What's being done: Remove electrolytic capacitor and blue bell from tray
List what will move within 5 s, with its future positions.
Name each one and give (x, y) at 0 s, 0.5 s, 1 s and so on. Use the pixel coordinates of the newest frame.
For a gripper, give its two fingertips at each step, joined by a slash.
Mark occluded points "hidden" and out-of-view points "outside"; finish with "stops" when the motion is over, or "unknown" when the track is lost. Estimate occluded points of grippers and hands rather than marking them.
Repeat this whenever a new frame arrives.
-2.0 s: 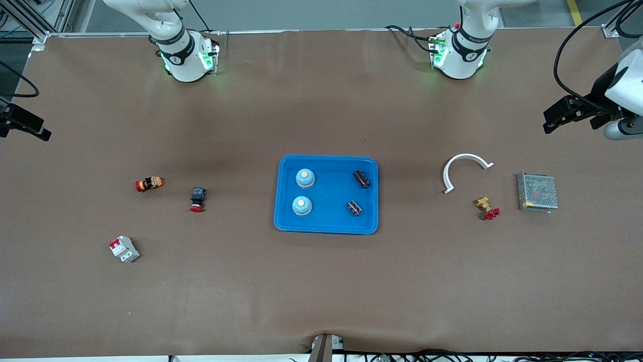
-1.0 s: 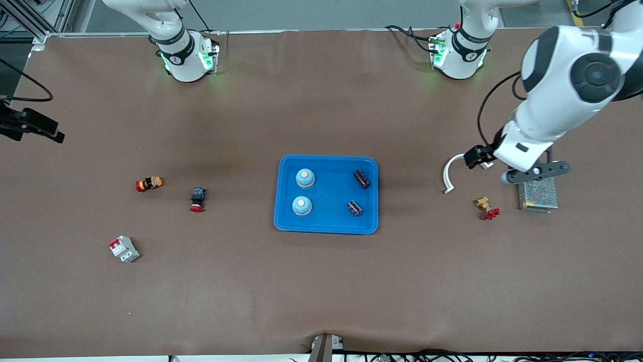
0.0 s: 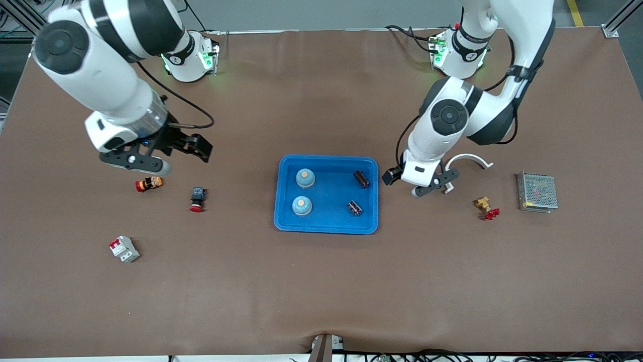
dark brown cylindrical capacitor: (362, 179) (362, 179) hidden hidden hidden hidden hidden hidden hidden hidden (470, 181)
robot's left gripper: (390, 182)/(414, 169) (368, 186)/(386, 173) (356, 186)/(371, 175) (354, 184)/(366, 175) (356, 182)/(363, 177) (354, 188)/(360, 182) (383, 197)/(391, 191) (431, 198)/(440, 193) (467, 192)/(475, 187) (468, 186)/(476, 181) (466, 182)/(473, 178)
robot's right gripper: (172, 152)/(206, 158) (225, 167)/(255, 175) (250, 166)/(280, 173) (272, 162)/(301, 166) (281, 172)/(309, 176) (287, 173)/(314, 175) (288, 171)/(314, 173) (289, 174)/(315, 176) stops

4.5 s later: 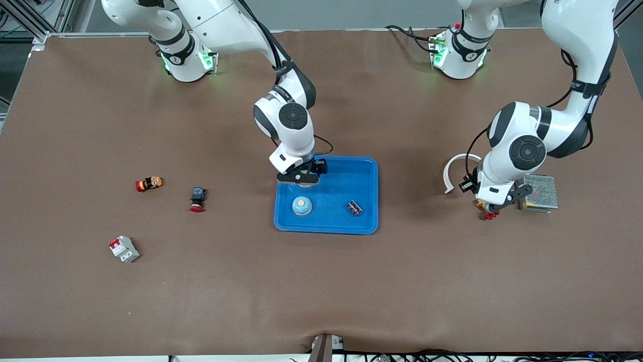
light blue bell: (305, 178) (305, 178) (305, 178) (305, 178) (305, 178) (305, 178) hidden hidden hidden (230, 177) (226, 187)
robot's left gripper: (467, 185)/(475, 181) (466, 182)/(474, 178) (462, 180)/(469, 176) (465, 181)/(472, 177) (464, 187)/(478, 179) (471, 198)/(496, 184) (442, 208)/(468, 194) (391, 210)/(413, 192) (355, 207)/(374, 188) (346, 211)/(363, 192) (346, 212)/(360, 196)
robot's right gripper: (292, 174)/(318, 175) (293, 176)/(318, 177) (292, 177)/(317, 178) (293, 177)/(317, 178) (297, 178)/(314, 179) (297, 179)/(315, 180) (282, 175)/(301, 175) (257, 173)/(277, 171) (230, 167)/(250, 163) (216, 179)/(236, 173) (216, 190)/(235, 185)

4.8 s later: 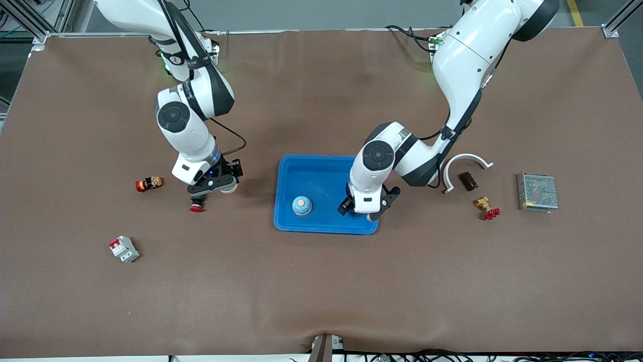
light blue bell: (227, 184) (224, 194) (220, 203) (219, 208) stops
robot's left gripper: (345, 211)/(361, 193) (347, 214)/(360, 199) (349, 212)/(358, 202) (352, 214)/(358, 207) (376, 217)/(384, 210) (434, 217)/(443, 211) (456, 217)/(465, 212) (460, 212)/(468, 207) (459, 209)/(468, 204) (455, 214)/(478, 201) (466, 216)/(493, 201)
robot's right gripper: (217, 186)/(236, 181) (208, 199)/(227, 193) (207, 208)/(225, 202) (209, 211)/(227, 205) (205, 213)/(230, 205) (207, 205)/(234, 202) (241, 193)/(268, 198) (275, 188)/(300, 197) (286, 193)/(310, 203) (284, 197)/(309, 206) (285, 199)/(309, 208)

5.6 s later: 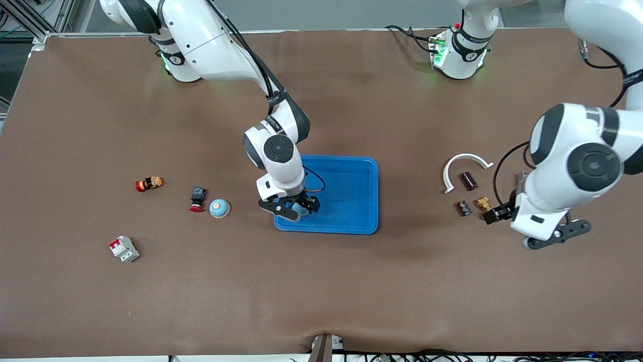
light blue bell: (301, 205) (301, 205) (301, 205) (301, 205) (299, 204) (273, 208) (233, 220) (189, 231) (170, 239) (168, 243) (170, 246)
robot's left gripper: (493, 219)/(526, 206) (527, 197)/(564, 186) (539, 162)/(582, 155) (557, 129)/(602, 125) (550, 123)/(594, 120) (550, 123)/(594, 120) (549, 123)/(593, 120) stops
robot's right gripper: (287, 202)/(310, 211) (288, 204)/(311, 212) (293, 204)/(312, 211) (296, 204)/(312, 210) (297, 202)/(313, 208) (265, 203)/(284, 208) (228, 217)/(248, 218) (179, 234)/(200, 229) (155, 243)/(175, 236) (157, 250)/(174, 241) (160, 252)/(176, 243)

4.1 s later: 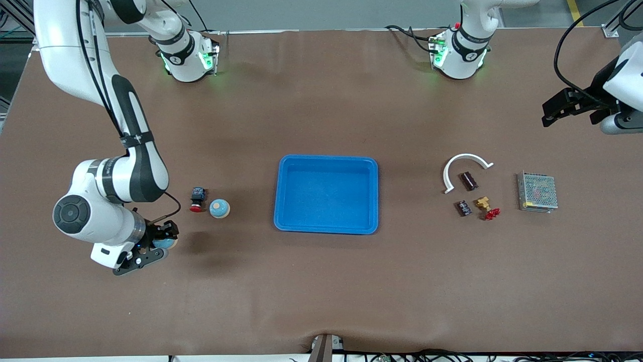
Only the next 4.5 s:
robot's right gripper: (155, 245)/(174, 237) (157, 252)/(174, 242) (161, 253)/(177, 244) (160, 254)/(177, 244) (154, 256)/(179, 242) (137, 240)/(165, 229) (101, 207)/(135, 199) (51, 158)/(90, 150) (25, 123)/(68, 115) (25, 113)/(68, 106)

